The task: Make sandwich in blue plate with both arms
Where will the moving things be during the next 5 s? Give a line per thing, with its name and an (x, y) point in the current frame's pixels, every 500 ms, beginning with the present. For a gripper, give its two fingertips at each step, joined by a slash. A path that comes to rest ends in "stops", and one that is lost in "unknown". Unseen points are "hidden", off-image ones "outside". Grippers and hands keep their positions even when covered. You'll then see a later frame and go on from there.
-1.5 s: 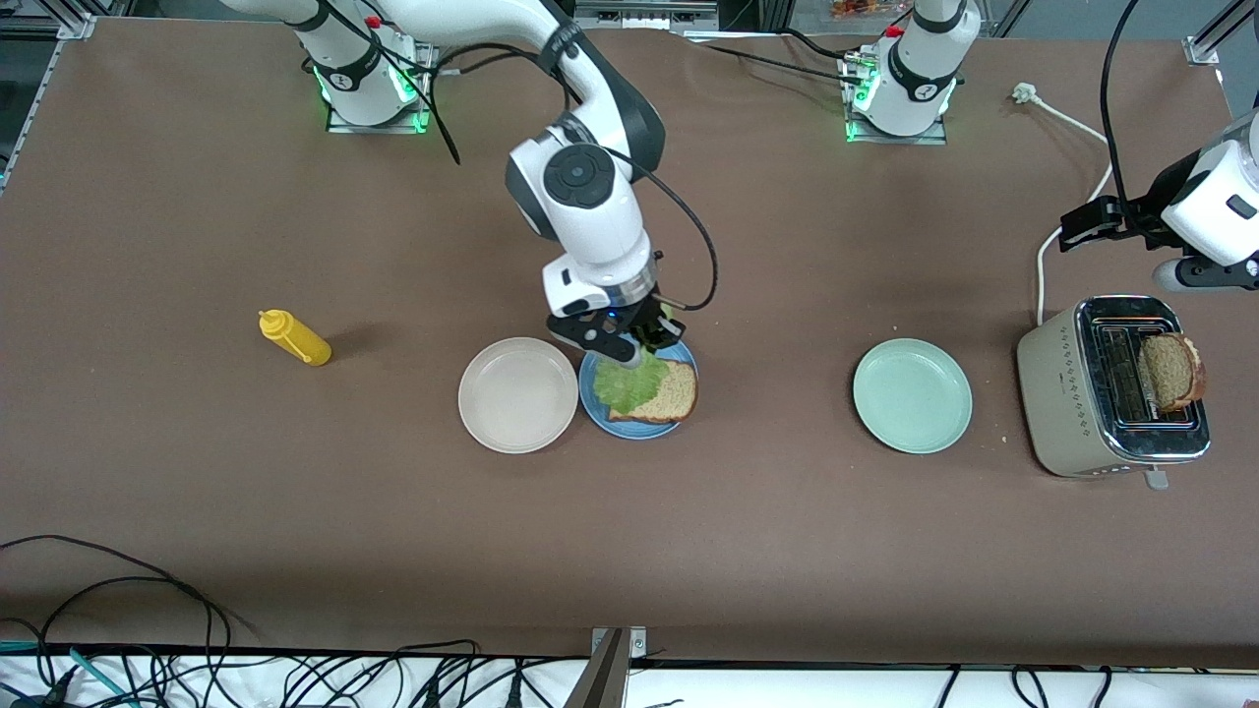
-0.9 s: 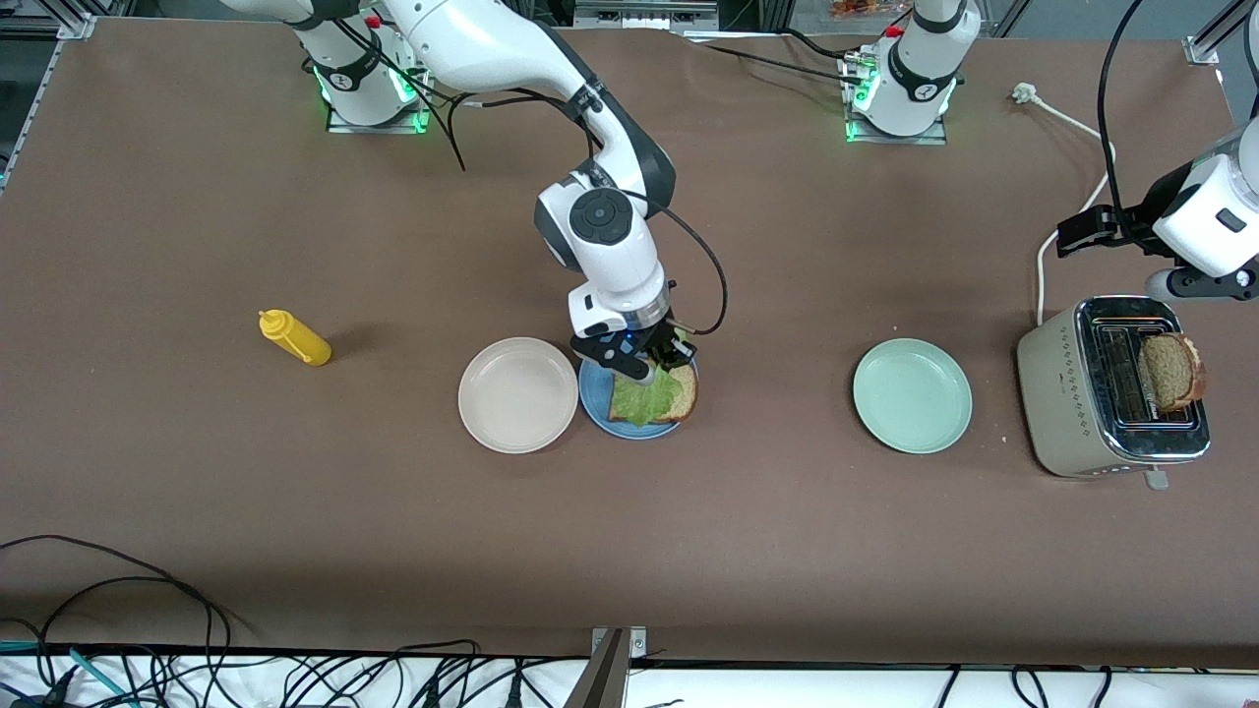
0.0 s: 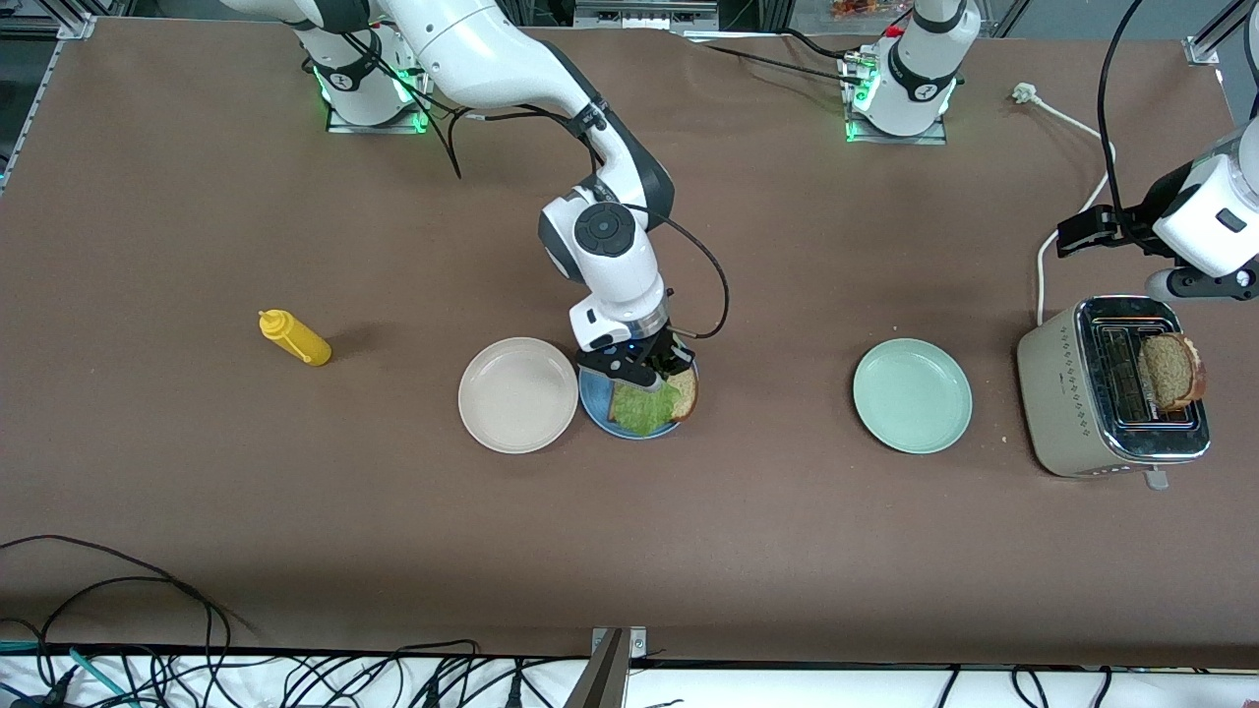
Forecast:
robot's right gripper: (661, 376)/(664, 377) (658, 378)/(674, 383) (642, 368)/(691, 383) (589, 310)/(649, 325) (449, 256)/(518, 259) (231, 257)/(305, 250) (132, 294)/(209, 283) (143, 306)/(209, 284) (175, 324)/(223, 284) (201, 333)/(239, 287) (242, 335)/(271, 288)

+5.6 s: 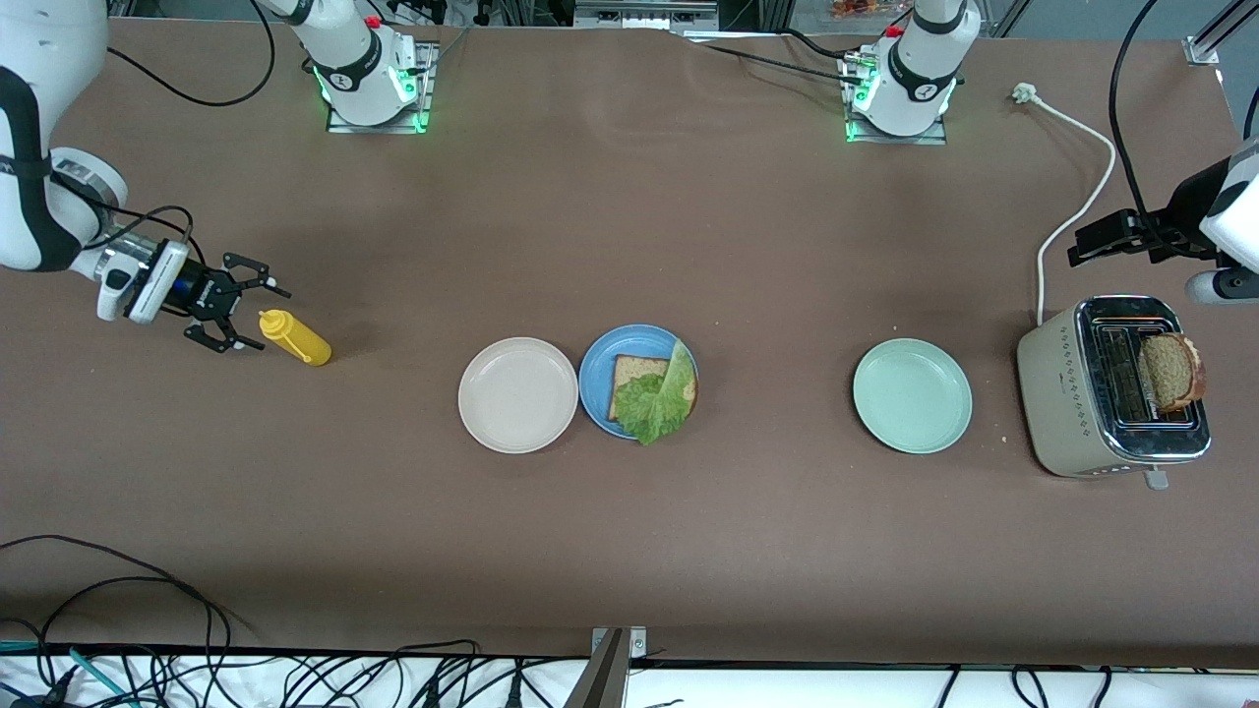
yellow mustard bottle: (295, 336) (295, 336) (295, 336) (295, 336) (280, 353) (224, 376) (261, 376) (337, 368) (445, 353) (552, 337) (557, 347)
robot's right gripper: (264, 345)/(289, 297) (274, 362)/(297, 314) (283, 364)/(304, 316) (300, 360)/(317, 322) (300, 362)/(309, 344) (243, 378)/(245, 372) (255, 376)/(258, 371) (356, 366)/(362, 362) (468, 346)/(473, 342) (545, 345)/(548, 341) (558, 359)/(559, 356)

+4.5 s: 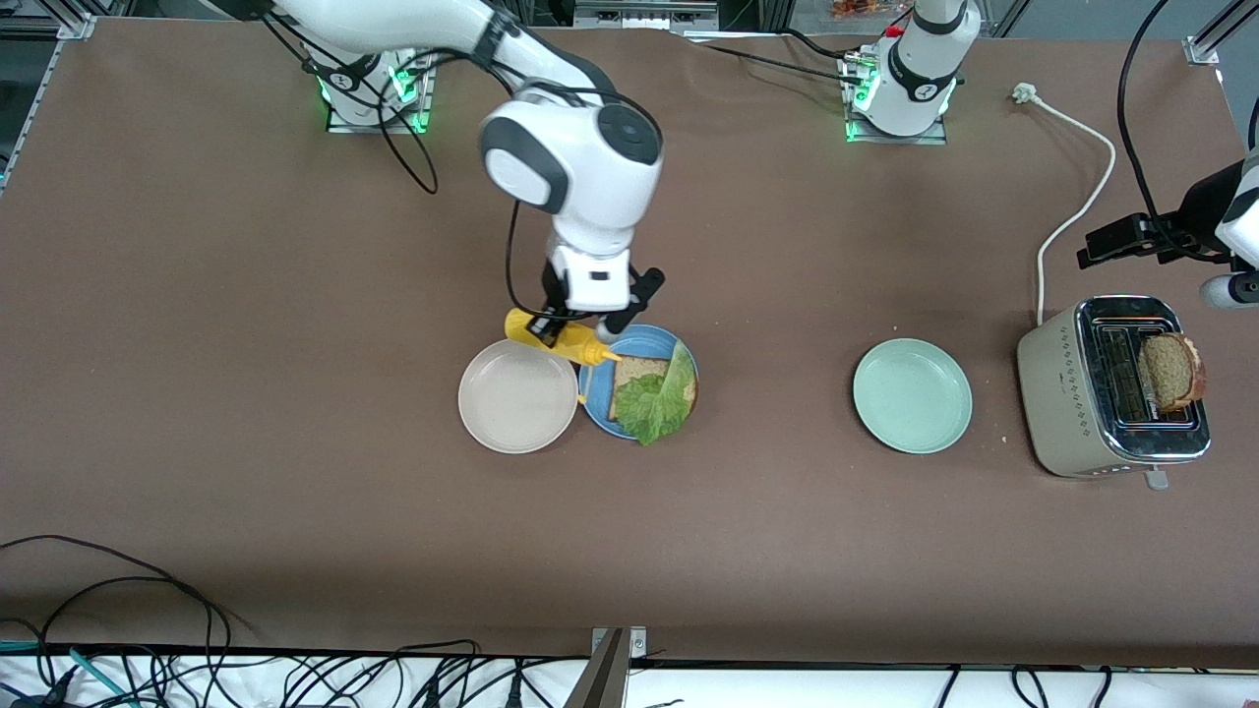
yellow mustard bottle: (557, 336) (557, 347) (557, 358) (559, 365) (567, 361) (585, 329) (552, 280) (440, 262) (327, 287) (308, 305) (320, 319)
robot's left gripper: (1082, 260)/(1155, 255) (1084, 260)/(1157, 255) (1084, 260)/(1157, 255) (1084, 260)/(1157, 255) (1085, 261)/(1158, 256) (1129, 283)/(1201, 281) (1160, 318)/(1233, 318) (1149, 333)/(1214, 333) (1145, 344)/(1208, 344) (1154, 350)/(1205, 351) (1175, 355)/(1184, 356)
robot's right gripper: (547, 345)/(550, 341) (557, 360)/(558, 357) (543, 374)/(543, 371) (546, 376)/(546, 373) (548, 375)/(549, 372) (579, 347)/(580, 344) (549, 284)/(553, 280) (433, 273)/(438, 268) (325, 296)/(330, 291) (316, 315)/(319, 309) (339, 322)/(341, 316)

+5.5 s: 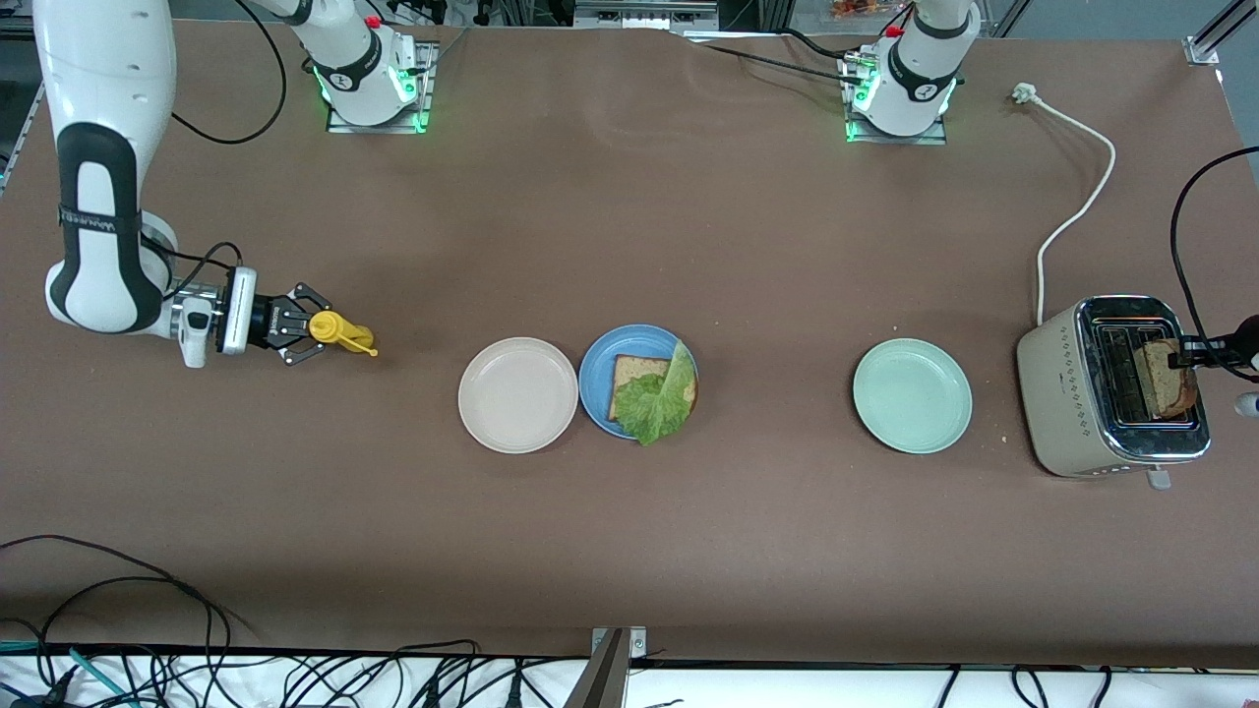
toasted bread slice: (1165, 378) (1177, 379) (1205, 372) (1130, 365) (1005, 371) (863, 367) (740, 337) (654, 334) (643, 357) (642, 369) (644, 387)
robot's left gripper: (1173, 361)/(1180, 362) (1196, 365)/(1202, 366) (1237, 343)/(1244, 344) (1166, 326)/(1172, 329) (1040, 340)/(1045, 342) (884, 346)/(887, 348) (764, 321)/(767, 322) (678, 320)/(681, 320) (662, 342)/(665, 342) (659, 353)/(663, 353) (663, 369)/(667, 369)
robot's right gripper: (355, 334)/(356, 329) (341, 345)/(341, 340) (350, 347)/(350, 342) (351, 349)/(352, 344) (344, 366)/(349, 327) (329, 372)/(337, 321) (283, 366)/(292, 314) (221, 368)/(229, 310) (170, 336)/(190, 278) (155, 289)/(198, 241) (185, 237)/(258, 207)

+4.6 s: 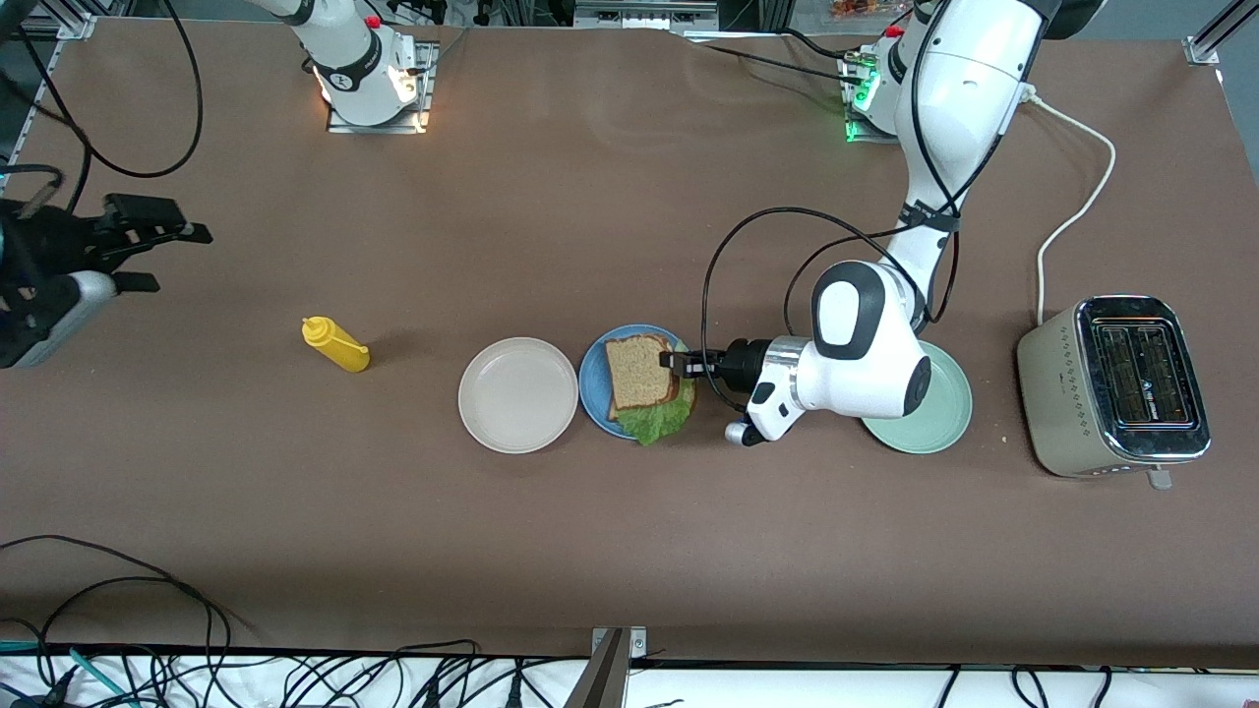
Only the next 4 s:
robot's left gripper: (660, 358)/(664, 357) (665, 376)/(669, 376) (662, 385)/(691, 382) (707, 401)/(741, 394) (865, 403)/(904, 409) (991, 347)/(1051, 368) (1047, 298)/(1115, 317) (1052, 227)/(1132, 236) (1058, 187)/(1144, 195)
robot's right gripper: (160, 279)/(209, 234) (189, 232)/(266, 205) (204, 241)/(282, 223) (221, 235)/(294, 221) (192, 228)/(268, 226) (166, 230)/(244, 232) (148, 222)/(225, 227) (147, 212)/(221, 218) (148, 212)/(222, 218)

